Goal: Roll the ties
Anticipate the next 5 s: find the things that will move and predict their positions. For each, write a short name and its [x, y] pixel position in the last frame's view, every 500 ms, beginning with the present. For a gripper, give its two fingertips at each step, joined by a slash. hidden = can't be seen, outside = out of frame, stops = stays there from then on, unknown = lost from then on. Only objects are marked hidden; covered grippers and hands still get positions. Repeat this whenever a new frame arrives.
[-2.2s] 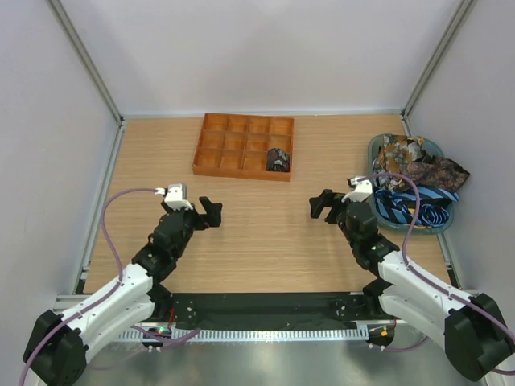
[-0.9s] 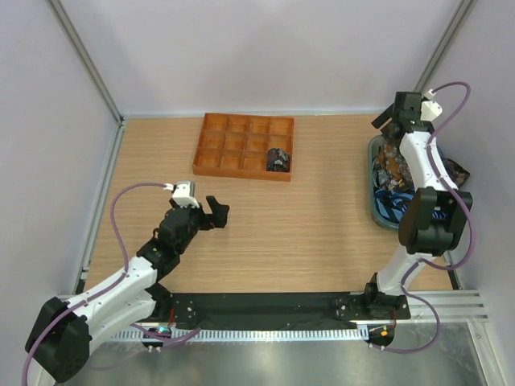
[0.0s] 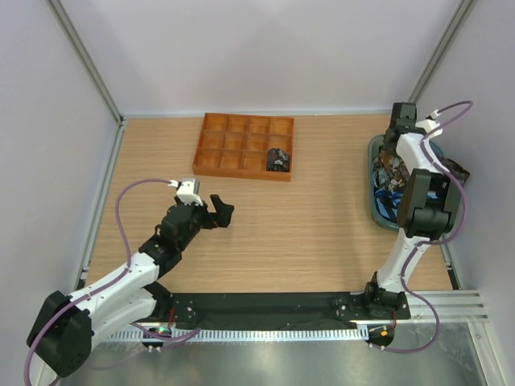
brown and grey floral tie: [398, 158] [390, 145] [360, 142] [349, 147] [342, 157] [330, 176] [337, 170] [344, 169] [346, 168] [348, 169] [344, 182]
robot's left gripper: [208, 204]/[232, 205] [209, 204]/[233, 205] [213, 204]/[237, 207] [220, 202]/[243, 208] [225, 199]/[245, 209] [263, 216]/[282, 229] [305, 225]/[327, 237] [329, 245]/[347, 250] [334, 242]/[347, 246] [345, 243]/[346, 243] [315, 264]/[316, 264]
robot's right gripper: [392, 147]/[392, 147] [385, 112]/[385, 113] [342, 117]/[343, 117] [369, 94]/[369, 94] [363, 115]/[363, 115] [351, 135]/[351, 136] [356, 125]/[356, 126] [362, 123]/[362, 124] [364, 123]/[365, 124] [366, 123]/[366, 123] [361, 123]/[361, 123]

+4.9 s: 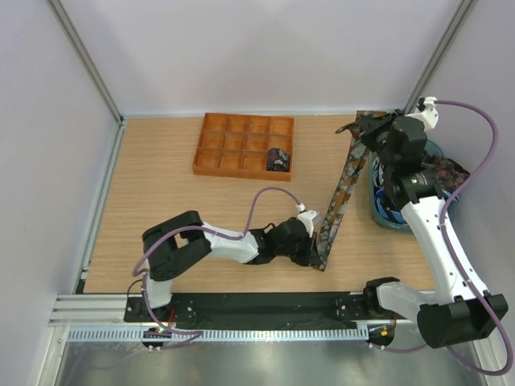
brown and grey floral tie: [346, 181] [325, 187] [313, 186] [309, 189] [296, 201] [296, 201] [298, 200] [303, 193] [309, 186] stops
robot's left gripper: [321, 262]/[321, 262] [274, 245]/[274, 245] [262, 249]/[263, 249] [251, 252]/[253, 252] [239, 266]/[241, 266] [239, 265]/[241, 265] [237, 269]/[237, 270] [238, 269]/[238, 269] [235, 268]/[241, 269] [237, 252]/[254, 250] [242, 255]/[255, 242]
robot's right gripper: [363, 121]/[363, 121] [350, 126]/[350, 126] [354, 104]/[364, 125] [331, 119]/[348, 131] [328, 160]/[342, 164] [326, 169]/[340, 172] [334, 159]/[346, 163] [337, 150]/[350, 155] [334, 146]/[350, 151] [335, 140]/[352, 146] [334, 137]/[351, 144]

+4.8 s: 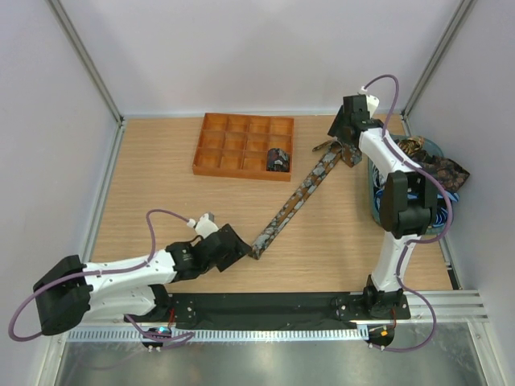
brown and grey floral tie: [309, 186] [309, 186] [299, 188] [287, 192] [274, 201] [274, 200] [276, 200] [278, 200] [278, 200] [278, 200] [284, 196]
robot's left gripper: [236, 256]/[250, 246] [248, 256]/[258, 245] [251, 248]/[251, 248] [207, 237]/[207, 236] [193, 249]/[194, 249] [192, 250]/[192, 250] [190, 252]/[191, 252] [189, 253]/[189, 252] [188, 253]/[188, 253] [184, 254]/[185, 254] [183, 255]/[184, 255]
robot's right gripper: [334, 134]/[352, 142] [335, 138]/[352, 146] [336, 138]/[353, 146] [325, 155]/[341, 161] [316, 188]/[329, 189] [330, 180]/[330, 180] [333, 153]/[346, 156] [321, 163]/[337, 164] [327, 166]/[338, 166] [342, 151]/[347, 150] [342, 136]/[361, 137]

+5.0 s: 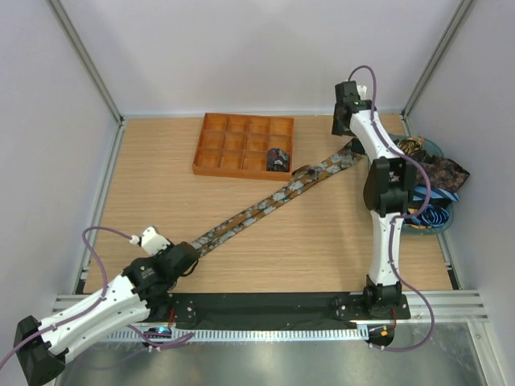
brown and grey floral tie: [284, 195] [284, 195] [284, 195] [284, 195] [286, 194] [286, 194] [286, 194] [288, 192] [292, 188] stops
robot's left gripper: [183, 255]/[184, 255] [184, 254]/[184, 254] [184, 254]/[185, 254] [185, 254]/[185, 254] [185, 254]/[186, 254] [184, 256]/[185, 255] [184, 256]/[184, 256] [188, 253]/[189, 253] [202, 244]/[202, 243] [182, 250]/[207, 236] [179, 238]/[200, 222]
robot's right gripper: [341, 135]/[359, 136] [297, 160]/[313, 154] [298, 176]/[312, 166] [306, 171]/[314, 166] [328, 161]/[333, 161] [332, 163]/[347, 165] [326, 159]/[340, 167] [333, 157]/[336, 159] [332, 140]/[348, 151] [331, 134]/[350, 141] [267, 190]/[283, 187]

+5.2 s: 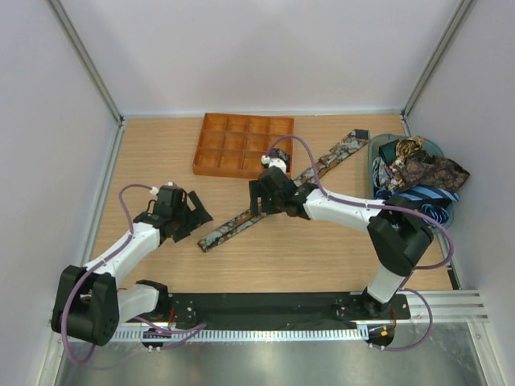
brown and grey floral tie: [294, 186] [294, 186] [294, 186] [294, 186] [296, 186] [297, 184] [298, 183] [298, 183] [298, 184] [299, 185] [304, 182]
robot's left gripper: [191, 232]/[211, 218] [199, 229]/[218, 217] [211, 225]/[228, 217] [214, 229]/[230, 223] [204, 228]/[222, 221] [196, 232]/[218, 223] [176, 224]/[197, 210] [136, 207]/[161, 189] [105, 205]/[133, 184] [109, 208]/[138, 189] [137, 209]/[166, 195]
robot's right gripper: [252, 207]/[274, 205] [236, 195]/[261, 204] [243, 205]/[266, 218] [245, 210]/[264, 224] [252, 214]/[264, 223] [248, 205]/[268, 219] [256, 216]/[281, 217] [206, 251]/[224, 235] [196, 252]/[213, 236] [209, 248]/[216, 241] [218, 247]/[218, 247]

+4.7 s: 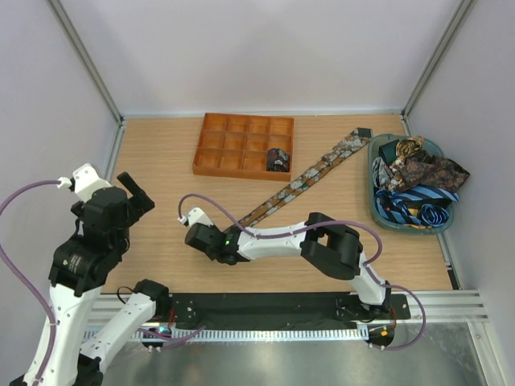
brown and grey floral tie: [299, 185] [308, 181] [317, 175] [323, 172] stops
robot's left gripper: [114, 208]/[143, 190] [158, 214]/[185, 203] [204, 221]/[229, 219] [222, 218]/[243, 228] [235, 220]/[251, 233] [246, 217]/[258, 230] [241, 212]/[254, 226] [244, 218]/[256, 232] [252, 217]/[261, 230] [254, 217]/[261, 227] [253, 224]/[257, 229]
robot's right gripper: [211, 246]/[212, 244] [226, 243]/[226, 243] [239, 235]/[239, 235] [245, 229]/[245, 229] [252, 229]/[252, 229] [251, 230]/[252, 231] [253, 231]/[253, 231] [252, 224]/[252, 224] [251, 224]/[252, 224] stops

